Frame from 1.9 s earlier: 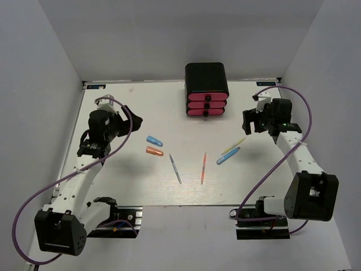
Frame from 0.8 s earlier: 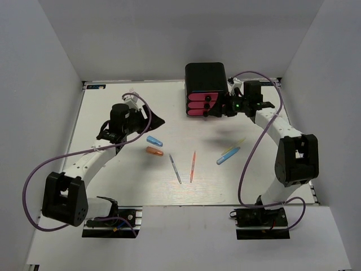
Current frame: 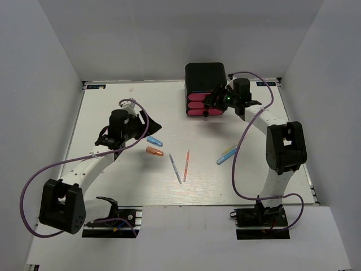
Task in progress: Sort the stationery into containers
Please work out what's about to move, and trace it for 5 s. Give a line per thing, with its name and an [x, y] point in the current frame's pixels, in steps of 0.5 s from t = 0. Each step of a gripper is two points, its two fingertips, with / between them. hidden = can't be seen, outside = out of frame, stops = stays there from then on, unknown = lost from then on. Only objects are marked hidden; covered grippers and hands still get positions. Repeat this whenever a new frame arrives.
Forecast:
short blue tube: [155, 141] [155, 141] [155, 141] [155, 141] [155, 141] [157, 139] [164, 130] [184, 105] [198, 85] [205, 87] [207, 88]
robot's left gripper: [151, 130]/[161, 126] [151, 131]/[160, 127] [149, 134]/[159, 129] [149, 136]/[159, 129] [150, 141]/[159, 136] [152, 141]/[158, 137] [160, 131]/[161, 130] [183, 101]/[184, 100] [196, 81]/[197, 81] [203, 85]/[204, 85] [205, 86]/[206, 87]
robot's right gripper: [203, 101]/[208, 104] [205, 97]/[209, 99] [206, 105]/[210, 107] [204, 110]/[213, 115] [208, 122]/[217, 126] [210, 126]/[219, 128] [211, 129]/[221, 128] [214, 138]/[221, 135] [214, 140]/[222, 136] stops

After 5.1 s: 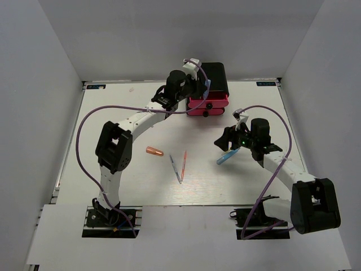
short blue tube: [207, 89] [205, 97] [204, 94] [204, 94] [204, 94] [204, 94] [204, 94] [204, 94] hidden hidden hidden
short orange tube: [155, 151] [155, 151] [155, 151] [155, 151] [155, 151] [159, 147] [180, 109] [199, 80] [210, 89] [208, 95] [204, 98]
robot's left gripper: [205, 87]/[207, 87] [203, 90]/[207, 91] [181, 101]/[182, 101] [152, 154]/[162, 142] [150, 155]/[156, 144] [152, 151]/[154, 147] [177, 104]/[181, 103] [197, 76]/[201, 76] [207, 85]/[211, 85] [203, 87]/[211, 88] [202, 84]/[206, 84]

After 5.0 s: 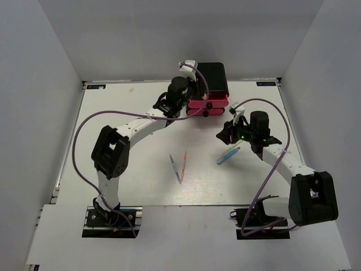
pink drawer with black knob: [208, 101] [208, 101] [208, 101] [208, 101] [208, 97] [207, 94] stops
robot's left gripper: [202, 84]/[206, 84] [193, 79]/[201, 80] [165, 111]/[178, 110] [154, 124]/[166, 121] [153, 127]/[165, 124] [150, 127]/[163, 123] [150, 129]/[163, 125] [150, 132]/[162, 128] [150, 132]/[162, 128] [150, 132]/[162, 128] [155, 136]/[165, 132]
robot's right gripper: [216, 135]/[222, 131] [215, 125]/[218, 123] [207, 113]/[213, 112] [206, 107]/[210, 107] [205, 102]/[209, 102] [205, 99]/[209, 99] [206, 112]/[211, 112] [207, 111]/[213, 113] [206, 106]/[212, 109] [205, 103]/[210, 106] [205, 104]/[208, 106]

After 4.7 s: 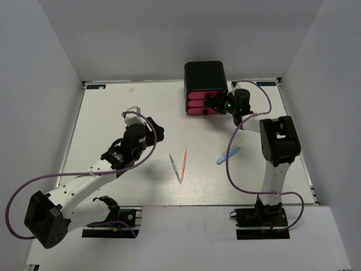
thin blue pen: [175, 169] [175, 169] [175, 169] [176, 169] [176, 169] [184, 148] [199, 105] [202, 91] [203, 91] [204, 94] [205, 97]
robot's left gripper: [151, 132]/[162, 128] [158, 143]/[169, 139] [163, 151]/[174, 147] [168, 158]/[177, 155] [174, 162]/[176, 161] [177, 147]/[178, 146] [193, 99]/[193, 99] [197, 85]/[197, 84] [198, 85]/[199, 85] [200, 91]/[200, 91] [201, 92]/[202, 92]
robot's right gripper: [205, 103]/[208, 105] [206, 109]/[209, 111] [205, 113]/[212, 117] [210, 120]/[218, 124] [217, 128]/[228, 129] [225, 137]/[225, 137] [226, 141]/[226, 141] [227, 143]/[227, 143] stops

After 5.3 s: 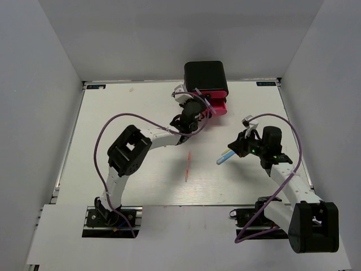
thin blue pen: [206, 100] [204, 93] [204, 99] [209, 104] stops
thin orange pen: [188, 166] [188, 166] [188, 166] [188, 166] [188, 166] [188, 166] [188, 166] [187, 164] [193, 149] [203, 114] [203, 91]
robot's left gripper: [201, 96]/[202, 95] [199, 89]/[200, 89] [200, 93]/[200, 92] [197, 96]/[205, 92] [189, 98]/[200, 95] [186, 115]/[193, 115] [188, 153]/[198, 154] [184, 162]/[191, 163] [189, 160]/[189, 160] [201, 99]/[201, 99] [203, 88]/[203, 88]
robot's right gripper: [228, 145]/[228, 145] [228, 146]/[228, 146] [229, 145]/[229, 145] [229, 147]/[229, 147] [223, 152]/[233, 144] [225, 147]/[225, 147] [226, 141]/[230, 139] [225, 144]/[235, 138] [230, 142]/[237, 140] [234, 139]/[234, 139] [235, 139]/[235, 139]

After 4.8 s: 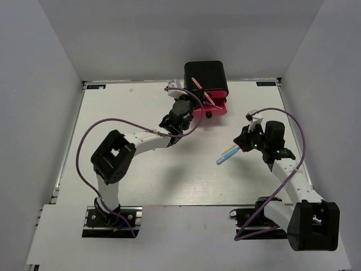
thin orange pen: [203, 91] [203, 90] [206, 94] [206, 96] [208, 105] [210, 108] stops
robot's left gripper: [202, 89]/[202, 89] [203, 88]/[203, 88] [205, 92]/[205, 92] [206, 95]/[206, 95] [204, 97]/[211, 96] [190, 103]/[199, 101] [174, 105]/[181, 104] [160, 139]/[177, 136] [153, 150]/[169, 147] [153, 153]/[169, 150] [155, 155]/[171, 152]
robot's right gripper: [234, 139]/[234, 139] [237, 140]/[237, 140] [240, 139]/[240, 139] [241, 139]/[241, 139] [239, 140]/[240, 140] [238, 140]/[240, 140] [240, 141]/[243, 140] [242, 133]/[244, 127] [241, 142]/[239, 135] [241, 144]/[238, 138] [240, 142]/[239, 139]

